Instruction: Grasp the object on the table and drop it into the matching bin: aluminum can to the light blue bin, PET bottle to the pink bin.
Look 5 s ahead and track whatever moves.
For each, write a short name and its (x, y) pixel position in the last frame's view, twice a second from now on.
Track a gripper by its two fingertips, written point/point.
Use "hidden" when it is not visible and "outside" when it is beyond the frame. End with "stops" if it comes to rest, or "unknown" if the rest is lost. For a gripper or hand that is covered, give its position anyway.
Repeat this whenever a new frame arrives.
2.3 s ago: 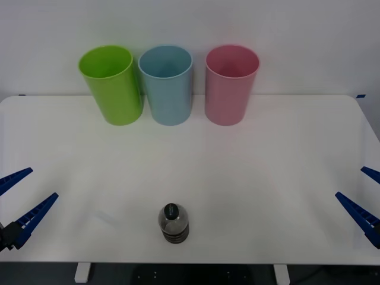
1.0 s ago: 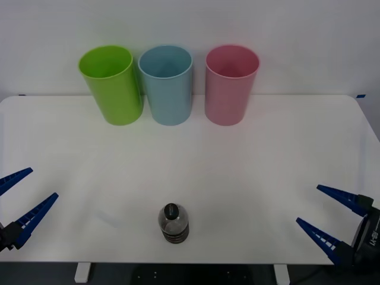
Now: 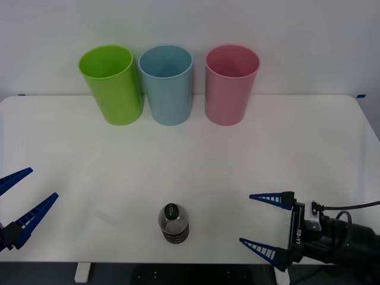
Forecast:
dark PET bottle with black cap: (174, 223) (174, 223) (174, 223) (174, 223) (174, 223) (174, 223) (174, 222) (178, 216) (183, 209) (201, 185) (222, 156)
robot's right gripper: (242, 238)/(251, 198) (218, 247)/(224, 205) (201, 246)/(208, 205) (182, 243)/(192, 203) (168, 244)/(180, 204) (157, 242)/(171, 203) (161, 231)/(168, 212) (163, 225)/(167, 216) (170, 213)/(174, 204) (183, 190)/(187, 182) (207, 156)/(213, 149)

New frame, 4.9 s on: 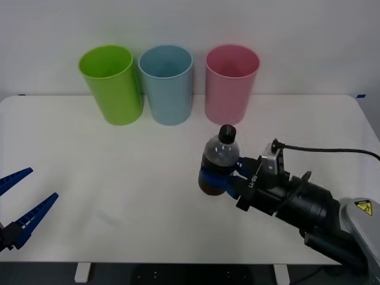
dark PET bottle with black cap: (218, 162) (242, 117) (265, 72) (255, 54) (246, 35) (236, 20) (231, 51) (227, 76) hidden hidden hidden
robot's right gripper: (204, 162)/(209, 156) (230, 115)/(236, 110) (247, 71)/(253, 68) (245, 39)/(251, 36) (230, 23)/(236, 21) (225, 19)/(232, 17) (224, 19)/(233, 17) (212, 24)/(242, 16) (211, 32)/(239, 22) (212, 55)/(239, 40) (220, 98)/(242, 76)

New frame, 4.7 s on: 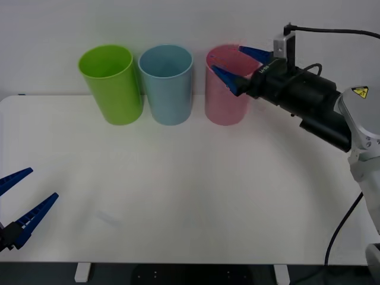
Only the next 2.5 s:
robot's right gripper: (215, 68)/(240, 51) (224, 112)/(244, 87) (232, 146)/(249, 115) (243, 173)/(259, 139) (251, 193)/(265, 158) (260, 206)/(272, 169)

